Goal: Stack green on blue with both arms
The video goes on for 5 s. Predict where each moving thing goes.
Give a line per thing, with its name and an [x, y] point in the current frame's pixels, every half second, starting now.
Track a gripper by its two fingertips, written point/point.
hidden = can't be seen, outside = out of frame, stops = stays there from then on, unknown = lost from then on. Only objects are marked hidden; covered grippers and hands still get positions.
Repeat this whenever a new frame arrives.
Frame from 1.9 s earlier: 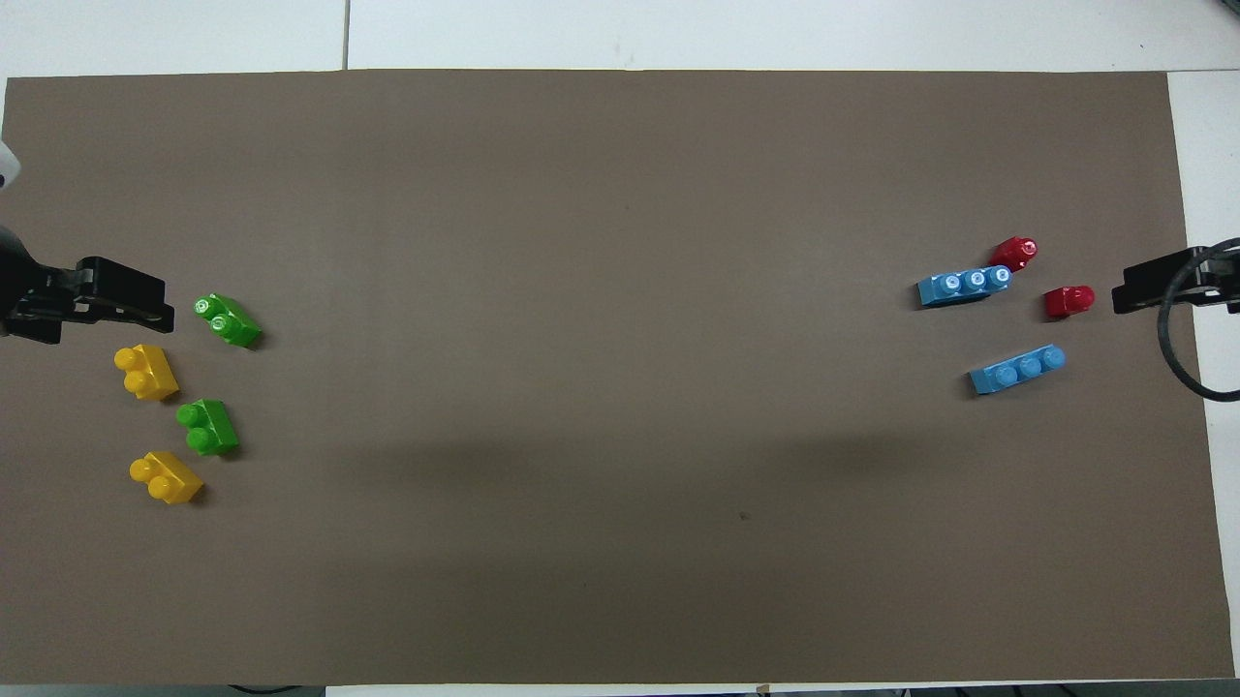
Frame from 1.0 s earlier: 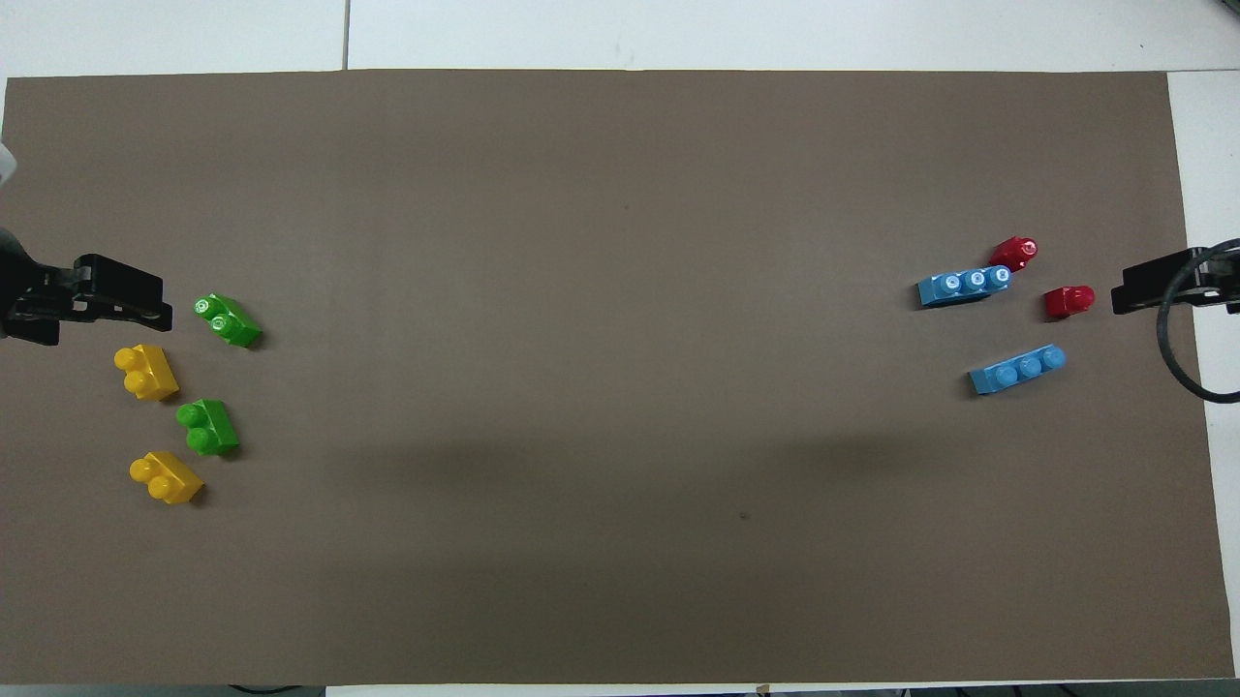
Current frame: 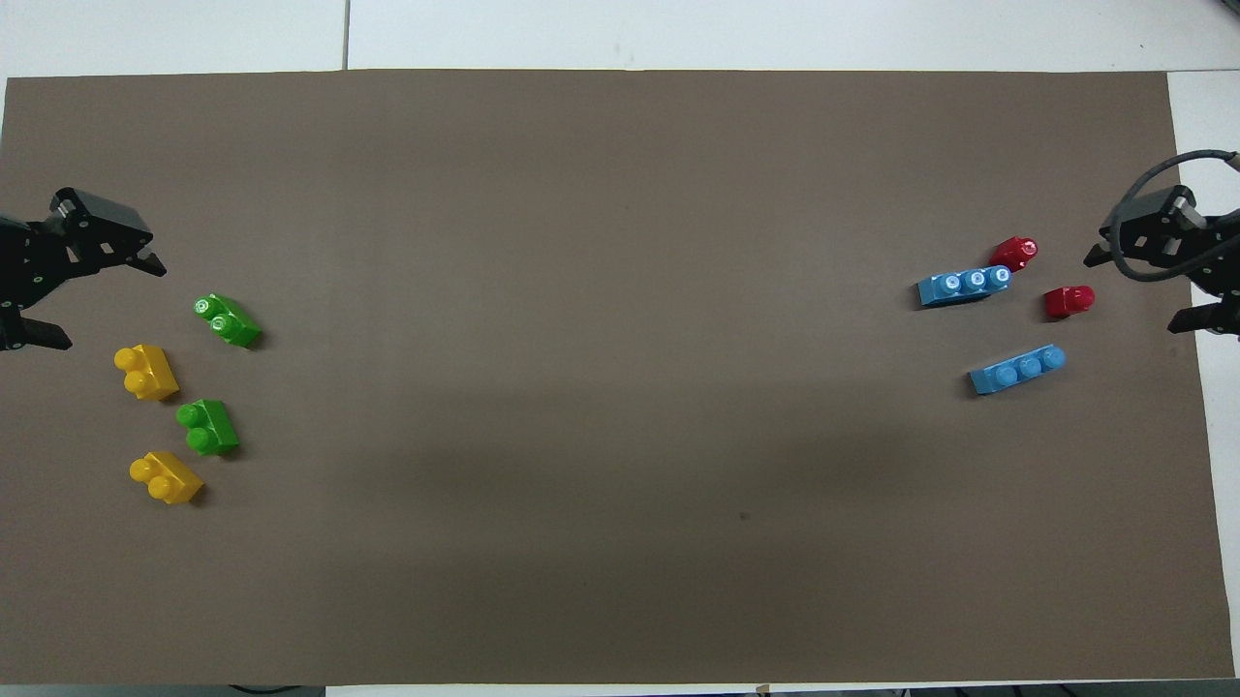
robot's left gripper: [148, 266]/[60, 334] [138, 227]/[84, 320] [138, 245]/[92, 337] [137, 268]/[100, 354] [173, 284]/[134, 362] [206, 277]/[169, 345] [223, 271]/[179, 330] [218, 273]/[171, 327] [234, 280]/[188, 332] stops
robot's right gripper: [1181, 318]/[1098, 257] [1131, 323]/[1076, 256] [1099, 328]/[1047, 258] [1070, 315]/[1038, 238] [1068, 304]/[1043, 227] [1053, 302]/[1030, 228] [1034, 311]/[1008, 242] [1023, 308]/[997, 242] [1017, 309]/[992, 244] stops

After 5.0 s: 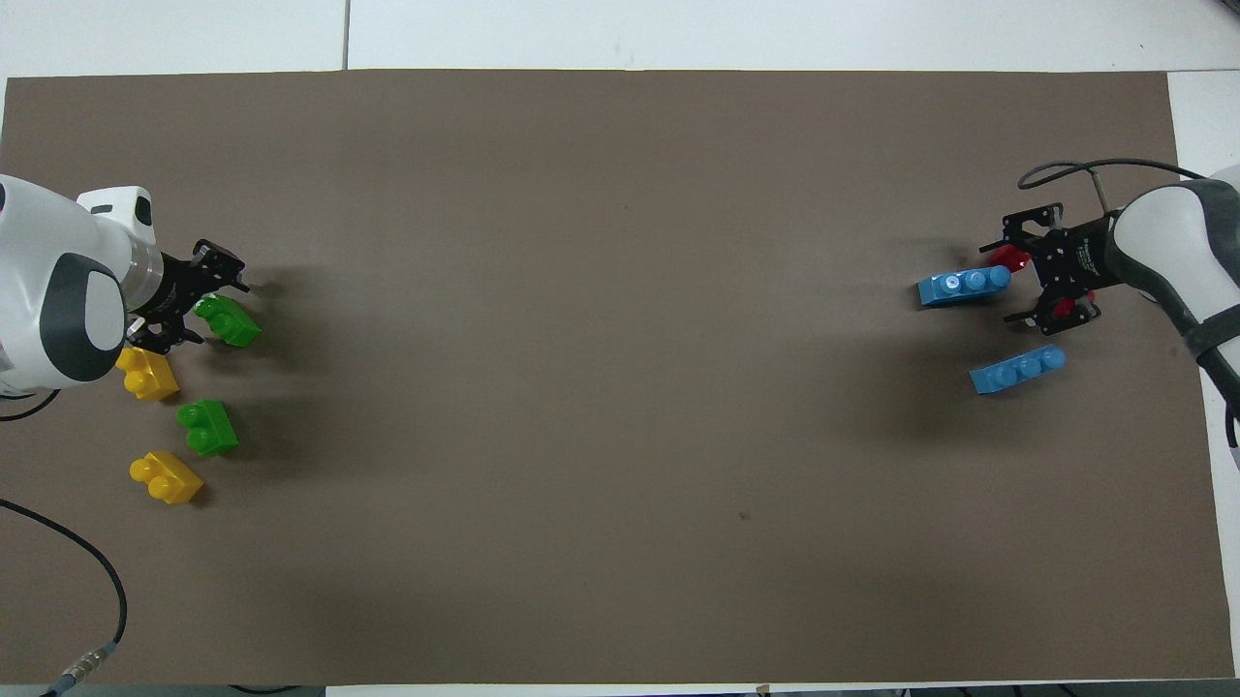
green brick: [229, 321] [229, 321] [229, 321] [220, 306] [212, 290] [250, 268] [312, 262] [407, 277] [515, 302] [589, 323] hidden
long blue brick: [963, 287] [963, 287] [963, 298] [941, 279] [918, 260] [823, 231] [741, 254] [690, 299] [671, 322] stops
robot's left gripper: [238, 285]/[194, 334] [233, 296]/[207, 326] [228, 300]/[211, 319] [225, 293]/[208, 313] [211, 266]/[196, 288] [242, 246]/[230, 272] [302, 245]/[297, 275] [392, 261]/[389, 291] [499, 287]/[500, 318] [585, 314]/[587, 343] [618, 313]/[619, 341]
robot's right gripper: [1008, 314]/[985, 251] [1003, 313]/[982, 257] [989, 298]/[980, 275] [991, 293]/[981, 271] [944, 253]/[933, 231] [845, 234]/[840, 207] [770, 267]/[767, 241] [712, 315]/[710, 290] [702, 334]/[701, 309] stops

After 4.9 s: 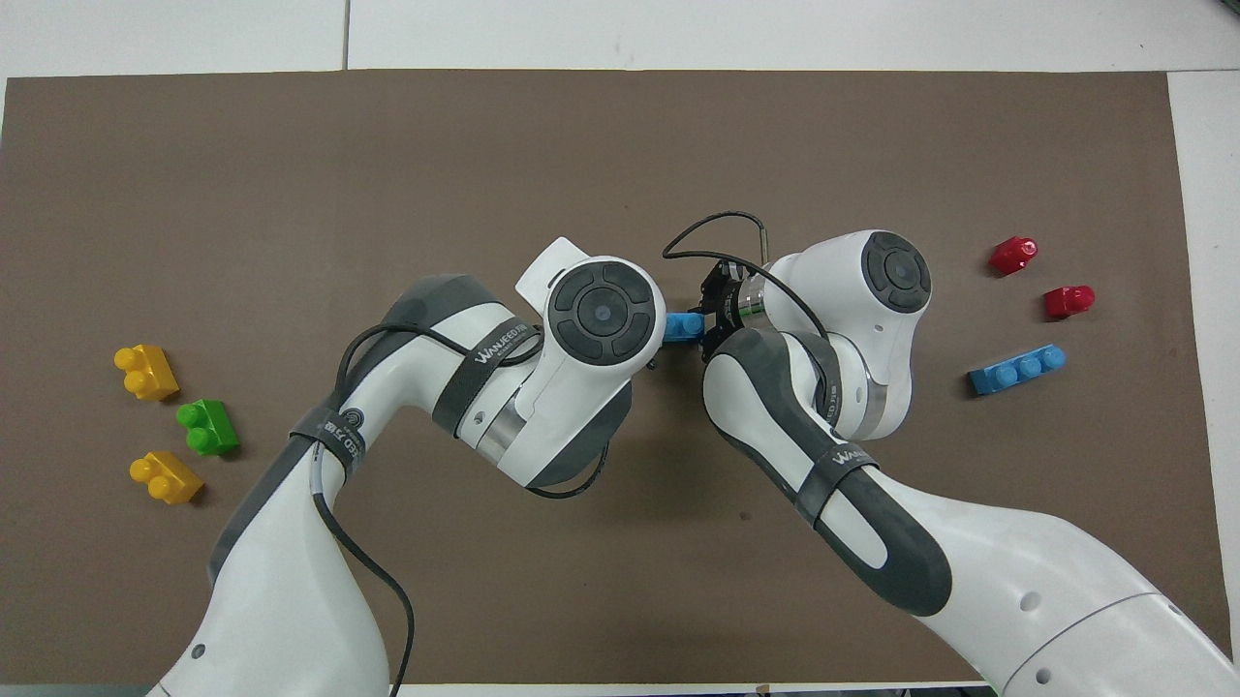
robot's left gripper: [614, 318]/[615, 345] [633, 314]/[634, 341] [636, 307]/[637, 334] [638, 302]/[638, 328] [641, 305]/[641, 331] [635, 293]/[634, 335] [619, 262]/[618, 333] [581, 244]/[575, 319] [537, 237]/[520, 312] [472, 222]/[442, 296] [360, 216]/[313, 286]
robot's right gripper: [695, 338]/[695, 313] [697, 339]/[697, 315] [698, 337]/[698, 312] [699, 336]/[700, 312] [700, 336]/[700, 312] [700, 336]/[700, 311] [704, 345]/[704, 295] [721, 335]/[723, 281] [786, 337]/[770, 273] [904, 316]/[855, 260] [1029, 291]/[950, 263]

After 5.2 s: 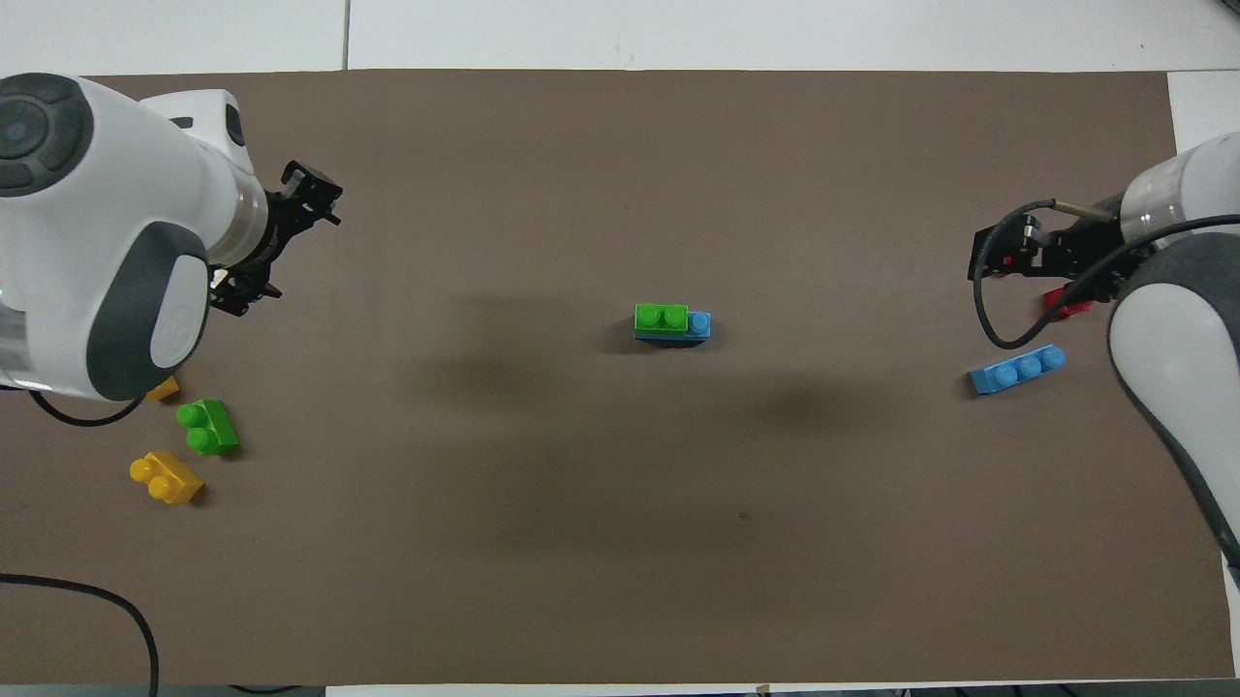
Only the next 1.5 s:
robot's left gripper: [321, 217]/[268, 284] [198, 244]/[119, 294] [155, 296]/[58, 313] [145, 307]/[41, 318]
robot's right gripper: [1065, 293]/[978, 270] [1158, 325]/[1052, 319] [1177, 326]/[1072, 317] [1210, 329]/[1099, 319]

